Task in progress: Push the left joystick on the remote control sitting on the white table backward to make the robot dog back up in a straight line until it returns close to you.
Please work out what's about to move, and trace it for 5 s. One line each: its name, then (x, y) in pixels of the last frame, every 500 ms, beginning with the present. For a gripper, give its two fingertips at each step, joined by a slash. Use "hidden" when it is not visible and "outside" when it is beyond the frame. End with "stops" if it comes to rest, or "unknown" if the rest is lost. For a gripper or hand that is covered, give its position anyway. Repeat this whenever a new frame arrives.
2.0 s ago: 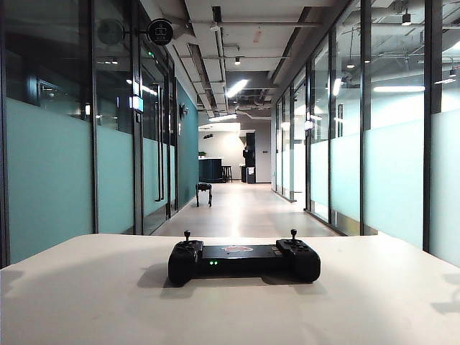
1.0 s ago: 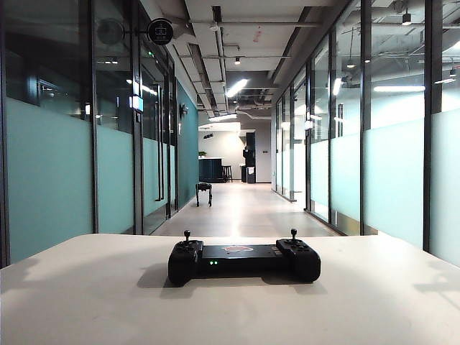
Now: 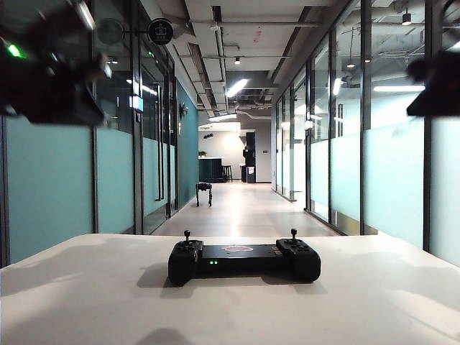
black remote control: (244, 261) (244, 261) (244, 261) (244, 261) (244, 261) (244, 261) (244, 262) (241, 265) (239, 265) (251, 261) (264, 257)
robot's left gripper: (106, 124)/(106, 124) (134, 158)/(134, 158) (146, 184)/(146, 184) (147, 180)/(147, 180) (148, 179)/(148, 179) (148, 179)/(148, 179) (148, 179)/(148, 179) (148, 179)/(148, 179) (150, 178)/(150, 178) (155, 190)/(155, 190) (187, 211)/(187, 211)
robot's right gripper: (408, 114)/(409, 114) (372, 176)/(373, 176) (329, 220)/(335, 220) (296, 247)/(334, 247) (282, 257)/(319, 258) (279, 259)/(316, 260) (280, 269)/(317, 270) (287, 264)/(312, 264) (289, 264)/(310, 264) (303, 262)/(326, 262) (310, 259)/(335, 260)

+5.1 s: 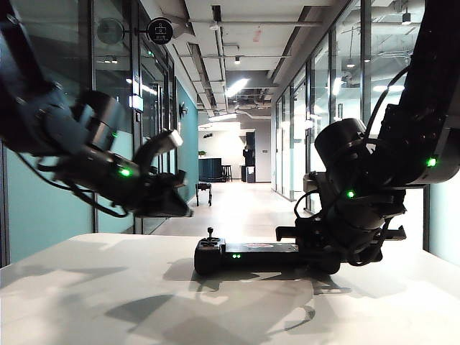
robot's left gripper: (192, 214)/(192, 214) (207, 226)/(207, 226) (218, 233)/(218, 233) (223, 232)/(223, 232) (224, 232)/(224, 232) (224, 231)/(224, 231) (225, 229)/(225, 229) (227, 228)/(227, 228) (222, 226)/(222, 226) (222, 226)/(222, 226) (227, 229)/(227, 229)

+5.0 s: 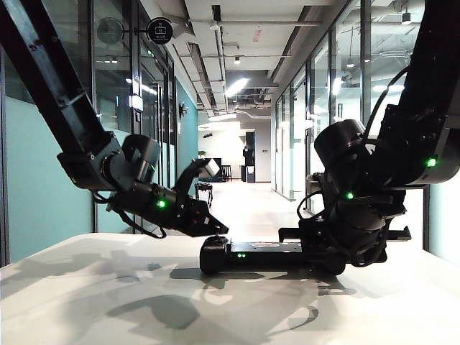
black robot dog: (204, 193) (204, 193) (204, 193) (205, 194) (208, 196) (210, 197) (213, 199) (217, 202) (221, 205) (228, 208) (235, 211)

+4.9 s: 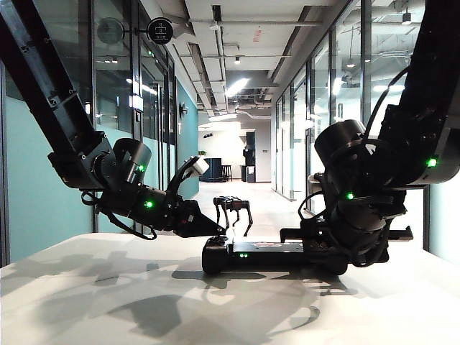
black robot dog: (233, 211) (241, 214) (251, 219) (263, 225) (277, 232) (293, 239) (305, 244) stops
robot's left gripper: (225, 231)/(225, 231) (225, 231)/(225, 231) (225, 231)/(225, 231) (225, 231)/(225, 231) (225, 231)/(225, 231) (225, 231)/(225, 231) (196, 220)/(196, 220) (180, 179)/(180, 179) (164, 161)/(164, 161) (135, 125)/(135, 125) (90, 89)/(90, 89)
robot's right gripper: (318, 260)/(343, 260) (318, 260)/(343, 260) (318, 260)/(343, 260) (318, 260)/(343, 260) (318, 260)/(343, 260) (318, 260)/(343, 260) (319, 260)/(344, 261) (313, 254)/(352, 253) (318, 216)/(355, 215) (353, 142)/(354, 142) (382, 101)/(383, 101)

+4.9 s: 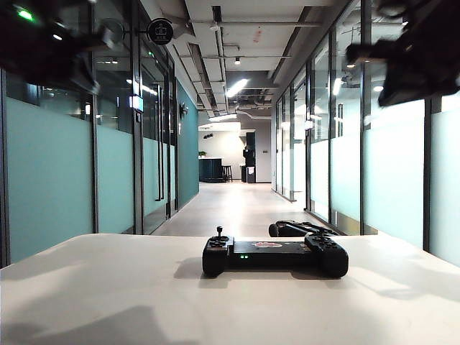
robot's left gripper: (96, 92)/(96, 92) (47, 75)/(47, 75) outside outside outside outside outside outside outside outside outside
robot's right gripper: (379, 105)/(380, 105) (410, 92)/(411, 92) (434, 101)/(435, 101) (440, 108)/(442, 108) (439, 131)/(440, 131) outside outside outside stops

